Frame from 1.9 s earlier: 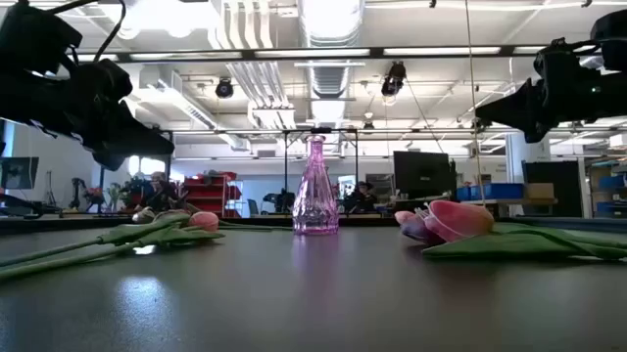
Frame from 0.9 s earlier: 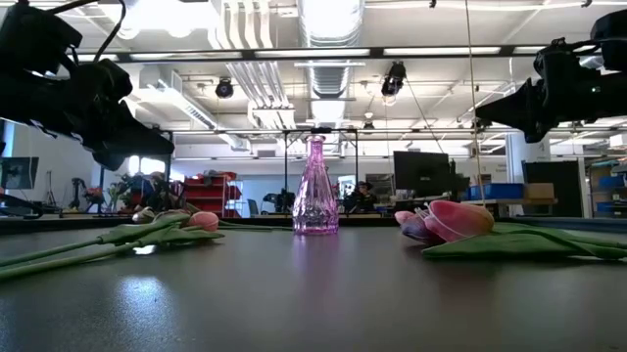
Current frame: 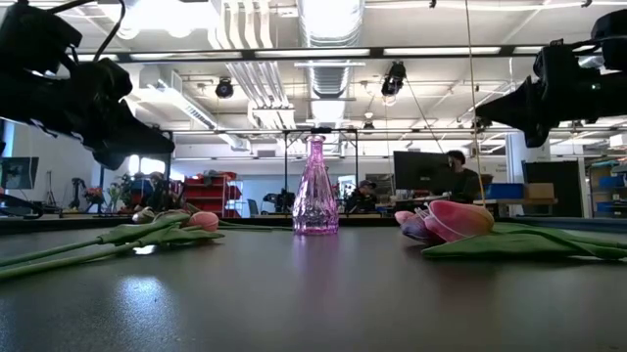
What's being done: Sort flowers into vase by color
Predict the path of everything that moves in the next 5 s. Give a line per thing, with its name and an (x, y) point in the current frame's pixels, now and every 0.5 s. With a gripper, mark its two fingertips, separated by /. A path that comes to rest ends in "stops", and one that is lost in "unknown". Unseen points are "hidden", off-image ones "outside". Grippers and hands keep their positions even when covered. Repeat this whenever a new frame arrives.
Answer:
pink tulip: (443, 221) (443, 221) (443, 221) (443, 221) (443, 221) (410, 171) (356, 89) (323, 37) (312, 64) (307, 92) (312, 88)
robot's left gripper: (173, 150)/(173, 150) (183, 124)/(183, 124) (185, 139)/(185, 139) (186, 136)/(186, 136) (185, 138)/(185, 138) (185, 146)/(185, 146) stops
robot's right gripper: (475, 121)/(475, 121) (471, 109)/(471, 109) (452, 149)/(456, 153) (420, 197)/(432, 201) (426, 220)/(441, 220) (424, 225)/(429, 225) (351, 96)/(352, 96) (324, 19)/(325, 19) (309, 51)/(309, 51) (301, 88)/(301, 88) (310, 82)/(312, 84)

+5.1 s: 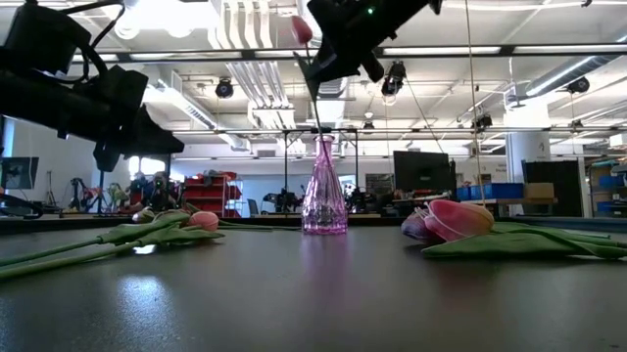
robot's left gripper: (184, 149)/(184, 149) (184, 148)/(184, 148) (190, 125)/(190, 125) (214, 170)/(214, 170) (219, 204)/(227, 202) (214, 208)/(230, 204) (209, 217)/(224, 214) (213, 213)/(227, 209) (217, 211)/(231, 207) (209, 218)/(224, 215) (214, 220)/(227, 217)
robot's right gripper: (311, 79)/(315, 82) (314, 49)/(322, 57) (374, 5)/(375, 7) outside outside outside outside outside outside outside outside

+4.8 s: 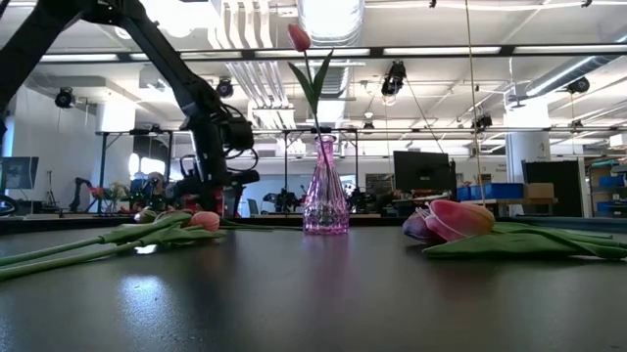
pink tulip: (227, 222) (227, 222) (231, 189) (268, 136) (305, 83) (308, 87) (310, 90) (310, 90) (310, 96) stops
robot's left gripper: (217, 227)/(231, 223) (217, 219)/(219, 218) (229, 184)/(229, 184) (269, 81)/(269, 81) (299, 71)/(299, 71) (305, 85)/(305, 85) (306, 79)/(306, 79) (308, 86)/(308, 86) (309, 90)/(309, 90) (309, 82)/(309, 82) (312, 78)/(312, 78)

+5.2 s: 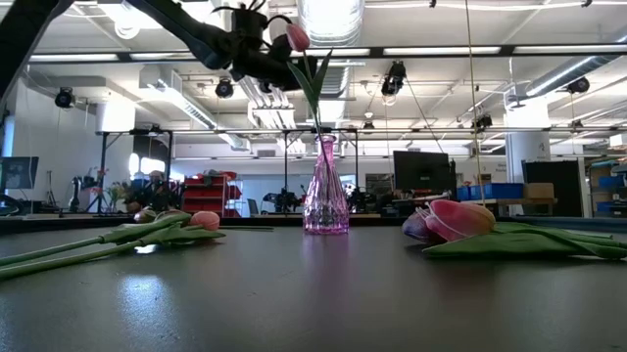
pink tulip: (312, 96) (313, 102) (314, 108) (316, 114) (323, 122) (327, 129) stops
robot's left gripper: (313, 85)/(313, 85) (314, 93)/(314, 93) (313, 98)/(313, 98) (314, 108)/(314, 108) (317, 110)/(322, 111) (307, 112)/(315, 112) (278, 104)/(286, 100) (242, 99)/(244, 99) (234, 110)/(234, 110) stops
robot's right gripper: outside outside outside outside outside outside outside (458, 51)/(458, 51) (621, 97)/(608, 119) outside (581, 243)/(576, 245)

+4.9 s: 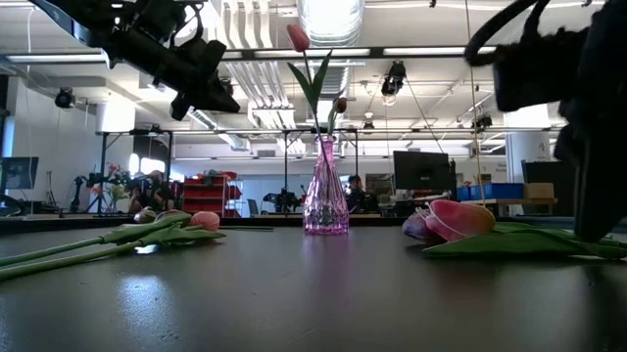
pink tulip: (517, 236) (506, 236) (441, 61) (377, 41) (339, 29) (339, 30) (328, 43) (327, 57) (325, 83) (324, 107) (322, 110)
robot's left gripper: (239, 110)/(239, 110) (238, 112)/(238, 112) (238, 111)/(238, 111) (242, 103)/(242, 103) (245, 94)/(245, 94) stops
robot's right gripper: (596, 234)/(591, 237) (563, 252)/(562, 253) (458, 68)/(458, 69) outside outside (349, 1)/(349, 1) (332, 30)/(332, 30) (331, 45)/(331, 45) (327, 51)/(333, 59) (414, 44)/(421, 61) (472, 94)/(481, 117)

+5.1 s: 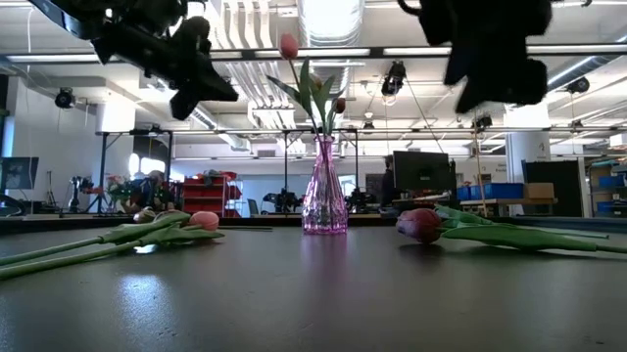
pink tulip: (118, 236) (118, 236) (118, 236) (118, 236) (114, 235) (119, 205) (179, 70) (209, 28) (239, 22) (251, 21) (263, 10)
robot's left gripper: (236, 98)/(236, 98) (179, 103)/(179, 103) (128, 156)/(128, 156) (131, 212)/(155, 206) (138, 233)/(156, 229) (143, 224)/(144, 224) (223, 37)/(223, 37) outside outside outside outside
robot's right gripper: (455, 86)/(463, 109) (447, 100)/(447, 100) (446, 82)/(446, 82) (449, 80)/(449, 80) (449, 80)/(449, 80) (449, 80)/(449, 80) (430, 60)/(430, 60) outside outside outside outside

